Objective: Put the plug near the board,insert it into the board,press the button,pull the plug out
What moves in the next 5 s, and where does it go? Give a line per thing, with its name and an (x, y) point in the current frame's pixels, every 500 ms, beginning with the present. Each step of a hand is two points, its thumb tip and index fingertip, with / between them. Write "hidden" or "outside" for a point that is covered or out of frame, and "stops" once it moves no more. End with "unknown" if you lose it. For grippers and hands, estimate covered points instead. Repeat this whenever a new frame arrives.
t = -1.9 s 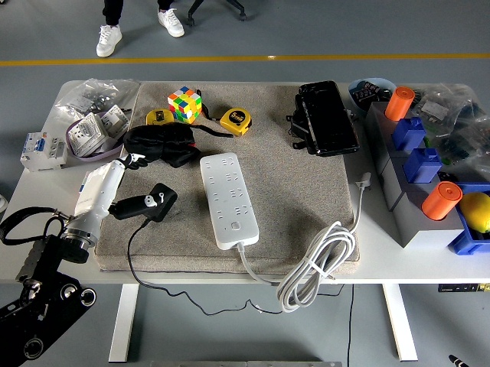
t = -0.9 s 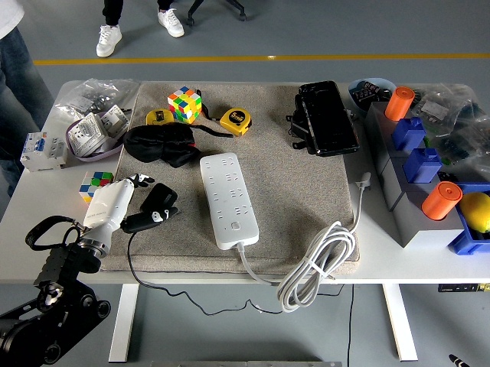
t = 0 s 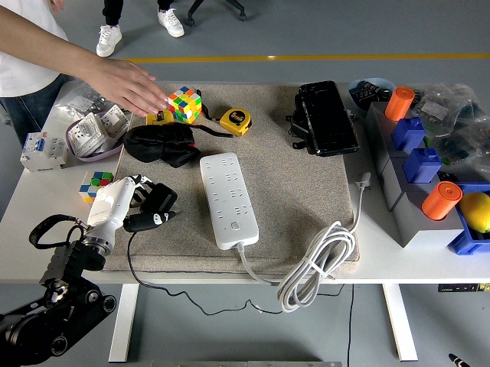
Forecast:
black power adapter: (158, 202) (157, 201) (158, 197) (172, 186) (199, 181) (211, 186) (208, 190) (203, 192) (200, 193) stops
left robot hand: (175, 213)/(155, 187) (171, 212)/(156, 186) (171, 207)/(156, 183) (184, 198)/(168, 170) (208, 197)/(198, 164) (218, 203)/(213, 169) (215, 205)/(211, 173) (210, 207)/(206, 175) (207, 208)/(203, 177) stops
human hand: (155, 79)/(168, 100) (198, 120)/(216, 142) (207, 128)/(225, 150) (206, 130)/(226, 153) stops

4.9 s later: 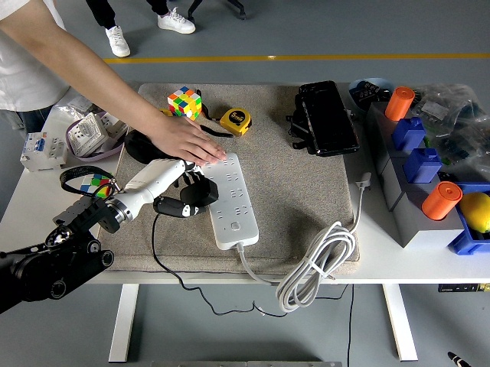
black power adapter: (199, 193) (198, 196) (198, 196) (198, 195) (198, 196) (198, 194) (201, 192) (205, 190) stops
left robot hand: (206, 209)/(202, 177) (201, 214)/(201, 174) (208, 212)/(205, 171) (207, 206)/(201, 163) (210, 209)/(203, 172) (214, 212)/(206, 177) (220, 214)/(210, 178) (226, 214)/(218, 178) (229, 215)/(222, 180) (231, 217)/(223, 181) (233, 218)/(225, 182)

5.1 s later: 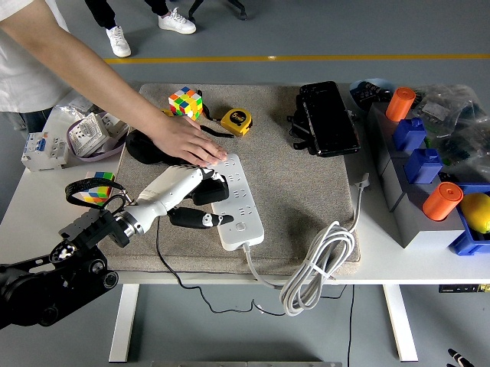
left robot hand: (234, 219)/(225, 182) (230, 222)/(221, 184) (233, 217)/(226, 184) (235, 214)/(229, 186) (230, 224)/(231, 198) (222, 246)/(238, 216) (224, 258)/(241, 224) (223, 258)/(240, 226) (221, 259)/(240, 226) (224, 230)/(235, 200) (227, 181)/(220, 161)

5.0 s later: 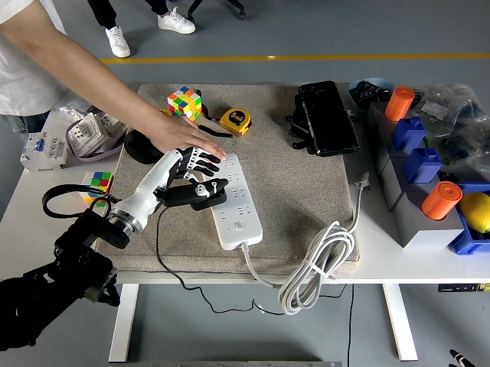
left robot hand: (227, 181)/(220, 161) (204, 159)/(194, 145) (199, 158)/(189, 147) (208, 159)/(200, 144) (232, 232)/(241, 203) (229, 257)/(244, 227) (227, 255)/(241, 225) (225, 256)/(241, 225) (225, 257)/(242, 226) (230, 234)/(243, 203) (198, 159)/(193, 137)

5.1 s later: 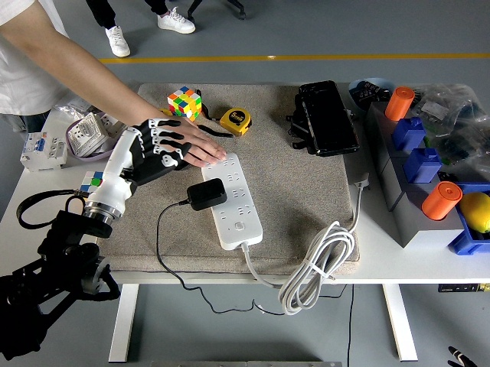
left robot hand: (190, 144)/(180, 123) (121, 117)/(108, 102) (104, 113)/(92, 102) (101, 115)/(91, 106) (102, 117)/(96, 110) (99, 115)/(92, 109) (98, 116)/(90, 110) (130, 125)/(121, 115) (194, 166)/(185, 141) (224, 201)/(217, 165) (223, 206)/(216, 171)
right robot hand: (462, 365)/(449, 347) (461, 363)/(447, 342) (460, 364)/(445, 345) (460, 365)/(446, 349) (461, 365)/(447, 351) (462, 365)/(448, 351) (461, 365)/(448, 353) (462, 365)/(449, 359) (462, 365)/(450, 359) (462, 365)/(450, 357) (463, 365)/(450, 355)
human hand: (202, 131)/(226, 154) (202, 131)/(226, 154) (202, 131)/(226, 154) (200, 127)/(221, 150) (192, 113)/(207, 136) (202, 124)/(217, 147) (204, 143)/(208, 170) (205, 146)/(208, 174) (206, 142)/(218, 162) (207, 140)/(223, 157) (207, 140)/(224, 157)

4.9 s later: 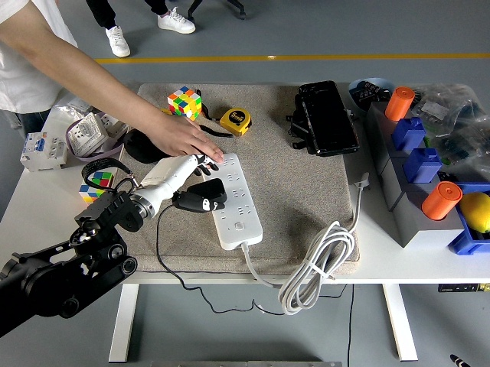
black power adapter: (207, 194) (207, 194) (207, 192) (196, 182) (168, 180) (162, 191) (158, 198) stops
left robot hand: (224, 206)/(217, 169) (217, 209)/(212, 178) (216, 206)/(214, 177) (206, 195)/(202, 166) (178, 192)/(172, 162) (169, 200)/(165, 170) (163, 194)/(155, 163) (142, 155)/(121, 128) (105, 130)/(87, 117) (94, 125)/(77, 116) (91, 126)/(75, 117)
human hand: (207, 140)/(224, 157) (207, 140)/(224, 157) (207, 140)/(224, 157) (208, 140)/(224, 157) (187, 130)/(202, 147) (81, 83)/(90, 97) (15, 46)/(21, 59) outside outside outside outside

